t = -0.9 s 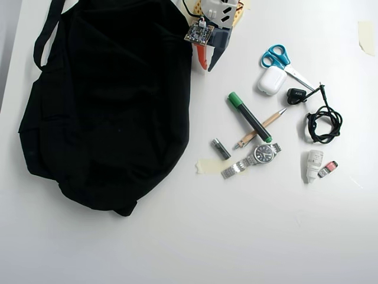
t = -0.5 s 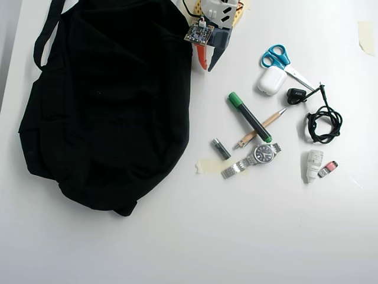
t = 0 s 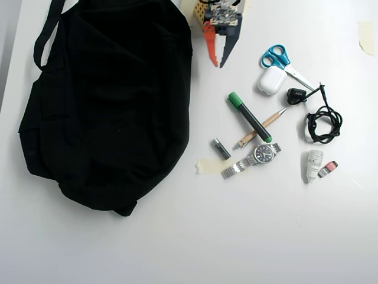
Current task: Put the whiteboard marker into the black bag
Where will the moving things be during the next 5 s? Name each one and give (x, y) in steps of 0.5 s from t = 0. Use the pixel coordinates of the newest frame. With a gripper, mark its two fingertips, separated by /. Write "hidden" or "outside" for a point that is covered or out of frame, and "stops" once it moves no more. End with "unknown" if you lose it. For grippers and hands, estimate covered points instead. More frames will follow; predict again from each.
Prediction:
green and black whiteboard marker: (250, 117) (250, 117) (250, 117) (250, 117) (250, 117) (250, 117) (247, 119) (241, 123) (236, 127) (133, 101) (114, 99)
gripper: (221, 67)/(221, 67) (262, 48)/(262, 48) (271, 84)/(271, 84) (262, 115)/(255, 119) (267, 117)/(254, 124) (265, 117)/(253, 124) (263, 119)/(252, 125) (263, 118)/(260, 120) (241, 133)/(236, 134) (125, 112)/(121, 110) (182, 83)/(181, 83)

